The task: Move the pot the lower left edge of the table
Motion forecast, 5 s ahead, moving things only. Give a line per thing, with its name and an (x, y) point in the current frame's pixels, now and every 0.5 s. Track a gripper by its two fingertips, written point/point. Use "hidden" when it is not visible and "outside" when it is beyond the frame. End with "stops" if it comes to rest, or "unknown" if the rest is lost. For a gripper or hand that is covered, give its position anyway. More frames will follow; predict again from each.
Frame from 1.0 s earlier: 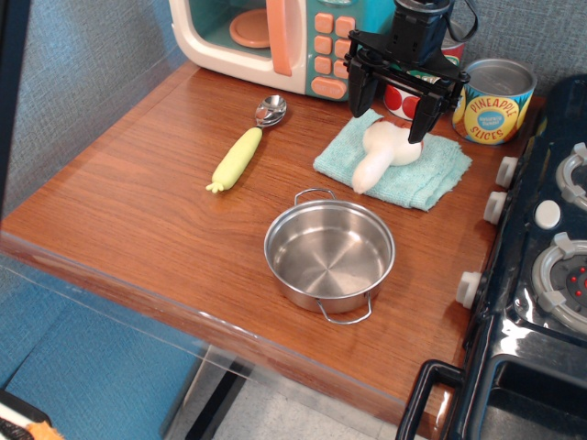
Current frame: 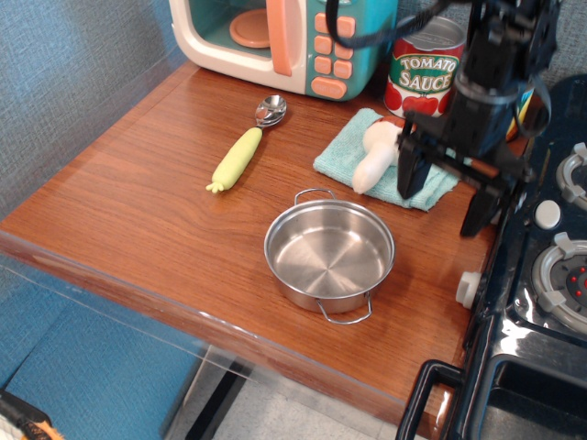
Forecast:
silver metal pot: (329, 256) (319, 259) (301, 263) (301, 263) (301, 263) (301, 263) (291, 237) (173, 178) (108, 178) (102, 181) (96, 183)
black robot gripper: (405, 197)/(467, 236) (391, 229)/(454, 269) (380, 245)/(442, 288) (354, 251)/(417, 294) (303, 292)/(364, 331) (326, 308)/(350, 323) (324, 272)/(337, 282) (211, 207)/(224, 213) (145, 201)/(157, 207) (135, 183)/(168, 200) (126, 166)/(180, 193)

